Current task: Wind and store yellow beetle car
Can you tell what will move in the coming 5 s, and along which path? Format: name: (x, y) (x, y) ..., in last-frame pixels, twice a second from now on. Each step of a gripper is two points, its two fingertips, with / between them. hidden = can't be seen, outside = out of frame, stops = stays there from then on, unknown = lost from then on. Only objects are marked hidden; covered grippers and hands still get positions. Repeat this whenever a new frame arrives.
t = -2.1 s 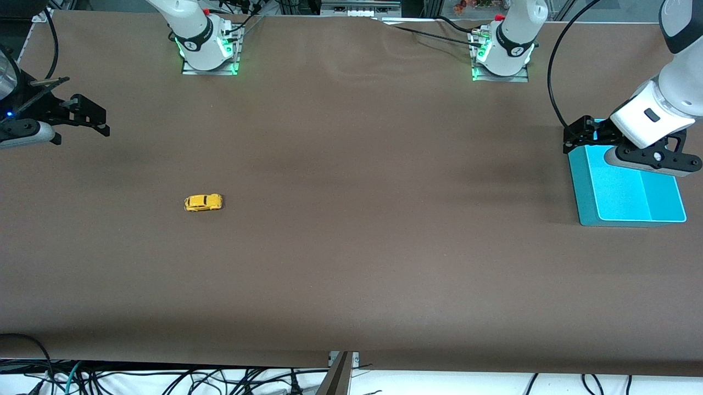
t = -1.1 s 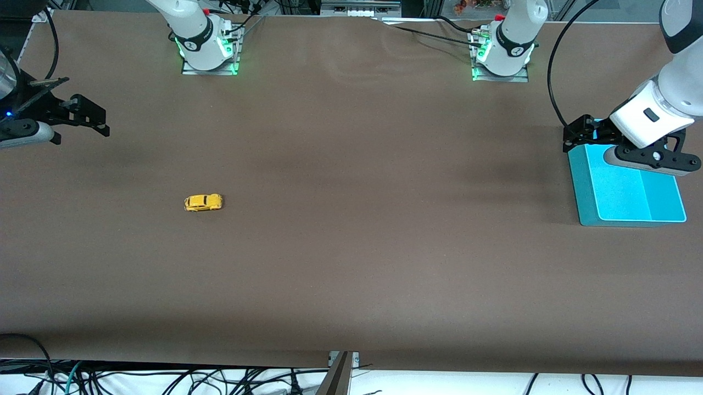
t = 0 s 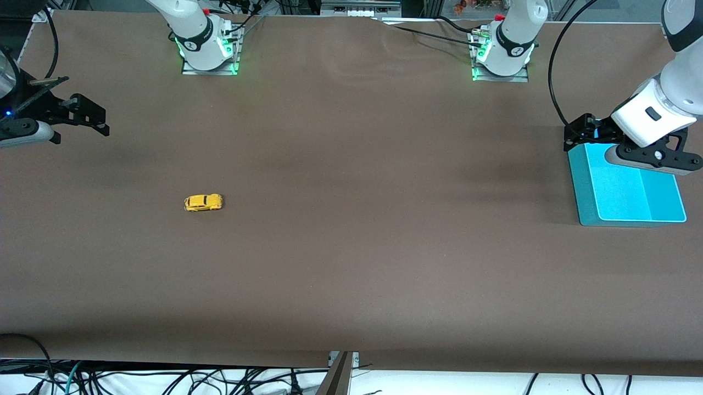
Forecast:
robot's right gripper: (61, 140)/(105, 132) (61, 139)/(106, 132) (62, 139)/(106, 131) (68, 137)/(111, 127) (111, 162)/(143, 140) (159, 203)/(171, 173) (186, 208)/(191, 179) (192, 203)/(196, 178) (192, 207)/(194, 182) (196, 212)/(198, 188) (199, 209)/(200, 195)

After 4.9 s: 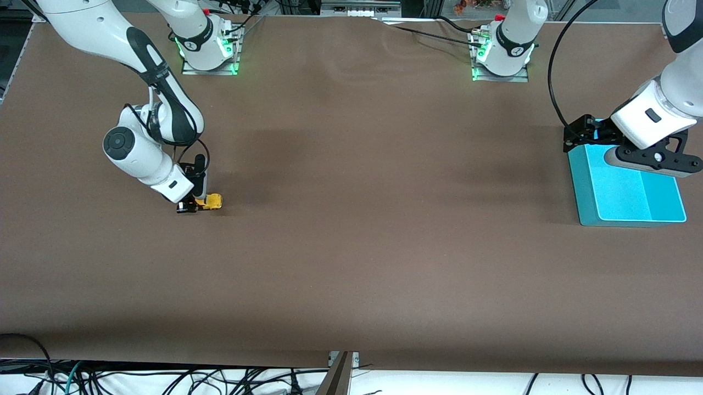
yellow beetle toy car: (203, 202) (203, 202) (193, 199) (189, 199) (181, 199) (166, 198) (154, 197) (168, 194) (220, 189) (356, 173) (482, 157)
robot's right gripper: (199, 209)/(200, 194) (199, 208)/(200, 196) (189, 205)/(189, 192) (186, 204)/(187, 192) (177, 205)/(178, 193) (159, 205)/(160, 193) (142, 203)/(143, 191) (144, 203)/(144, 190) (137, 212)/(138, 185) (118, 208)/(121, 178) (99, 197)/(104, 165)

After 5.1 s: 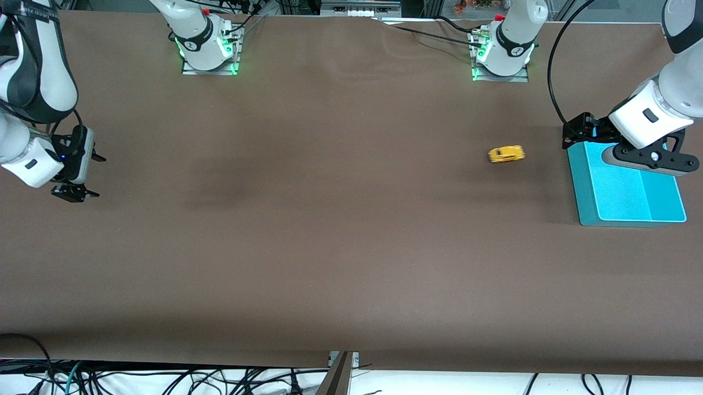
yellow beetle toy car: (506, 154) (533, 149) (548, 147) (548, 147) (548, 147) (548, 147) (548, 147) (548, 147) (549, 147) (549, 148) (555, 151)
robot's left gripper: (566, 145)/(609, 152) (558, 135)/(601, 144) (553, 119)/(589, 142) (557, 124)/(580, 154) (554, 125)/(569, 154) (547, 126)/(559, 152) (544, 132)/(554, 157) (547, 138)/(556, 163) (546, 145)/(551, 159) (545, 146)/(550, 159) (544, 134)/(549, 148)
robot's right gripper: (96, 194)/(102, 162) (85, 184)/(94, 151) (65, 174)/(86, 142) (64, 159)/(102, 136) (53, 138)/(99, 129) (58, 131)/(103, 126) (59, 129)/(104, 125) (53, 130)/(98, 127) (51, 136)/(97, 133) stops

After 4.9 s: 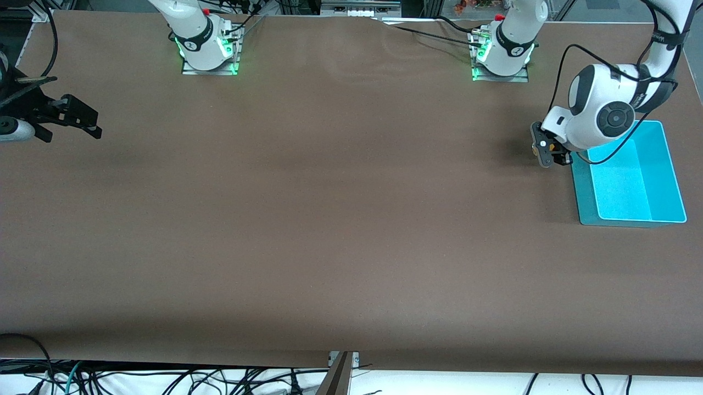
yellow beetle toy car: (549, 148) (572, 158) (609, 168) (624, 182) (616, 189) hidden hidden hidden (616, 189) stops
robot's left gripper: (546, 139)/(550, 152) (560, 141)/(564, 157) (612, 158)/(614, 174) (619, 175)/(620, 190) (615, 180)/(616, 199) (632, 175)/(633, 206) (624, 158)/(624, 194) (565, 143)/(573, 180) (522, 143)/(545, 174) (533, 146)/(573, 163) (560, 147)/(603, 151)

